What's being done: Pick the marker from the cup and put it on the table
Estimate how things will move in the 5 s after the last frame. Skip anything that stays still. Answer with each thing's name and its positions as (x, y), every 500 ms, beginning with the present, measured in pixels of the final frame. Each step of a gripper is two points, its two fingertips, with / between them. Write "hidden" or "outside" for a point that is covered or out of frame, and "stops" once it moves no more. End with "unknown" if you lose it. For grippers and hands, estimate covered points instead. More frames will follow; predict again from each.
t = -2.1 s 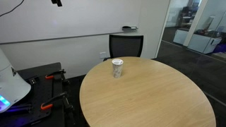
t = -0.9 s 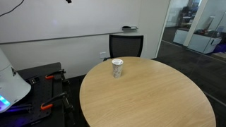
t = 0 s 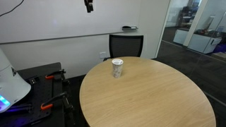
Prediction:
gripper: (92, 11)/(89, 12) (97, 23)/(94, 23) (97, 23)/(94, 23) (104, 27)/(100, 26) (106, 37)/(103, 36) (107, 45)/(104, 42) (110, 50)/(107, 47) (114, 52)/(111, 48) (116, 53)/(113, 50) (120, 56)/(117, 53) (120, 58)/(118, 55)

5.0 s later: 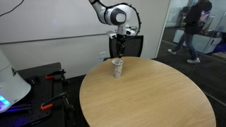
gripper: (120, 58)/(118, 55) (120, 58)/(118, 56) (120, 59)/(118, 56) (119, 60)/(117, 57) (119, 61)/(117, 58) (118, 62)/(117, 60) (117, 65)/(116, 63) (118, 64)/(117, 62) (119, 64)/(118, 62) stops

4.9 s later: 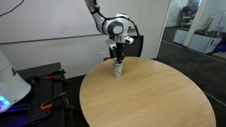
white marker with black cap: (118, 68) (118, 68) (118, 68) (119, 66) (120, 63) (121, 58) (123, 50) (125, 49) (126, 50) (128, 52) (127, 60)
gripper: (120, 63)/(118, 61) (120, 63)/(119, 62) (120, 63)/(119, 62) (121, 60)/(120, 59) (121, 58)/(120, 57) (122, 53)/(121, 52) (124, 45)/(123, 44) (126, 41)/(126, 40) (130, 43)/(130, 42) (130, 45)/(130, 44) (129, 55)/(129, 54)

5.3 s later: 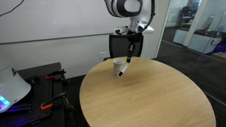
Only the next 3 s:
white marker with black cap: (126, 67) (125, 72) (122, 77) (122, 89) stops
gripper: (129, 62)/(129, 61) (129, 68)/(129, 67) (126, 74)/(127, 72) (126, 77)/(126, 74) (131, 73)/(131, 67) (140, 59)/(139, 53) (137, 50)/(136, 44)

